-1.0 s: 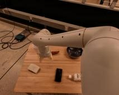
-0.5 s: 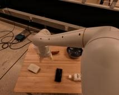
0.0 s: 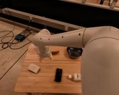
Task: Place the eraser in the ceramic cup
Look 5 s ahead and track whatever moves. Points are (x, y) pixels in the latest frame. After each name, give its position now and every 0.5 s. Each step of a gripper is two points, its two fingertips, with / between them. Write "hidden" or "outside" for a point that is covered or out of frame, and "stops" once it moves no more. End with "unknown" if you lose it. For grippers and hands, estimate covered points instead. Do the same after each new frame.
black eraser: (59, 75) (59, 75) (59, 75) (59, 75) (59, 75) (59, 75) (59, 75) (59, 75) (59, 75) (59, 75) (56, 70)
robot's right gripper: (41, 62)/(53, 61) (41, 62)/(53, 61) (41, 62)/(53, 61) (41, 62)/(53, 61) (42, 62)/(53, 61) (48, 64)/(59, 63) (50, 66)/(61, 65) (53, 69)/(64, 69) (54, 72)/(64, 71) (57, 72)/(63, 72) (59, 71)/(60, 71)

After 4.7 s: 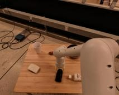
black eraser: (59, 75) (54, 67) (50, 59) (45, 51) (40, 44) (37, 40) (36, 41) (36, 44) (36, 44) (36, 44) (37, 46)
robot's right gripper: (59, 72)/(61, 72) (58, 68)/(59, 68) (52, 57)/(52, 57) (43, 48)/(44, 48) (38, 41)/(39, 41) (36, 35)/(37, 35) (36, 37)/(36, 37) (36, 39)/(37, 39) (34, 40)/(38, 39) (31, 41)/(41, 39) (30, 41)/(41, 38)

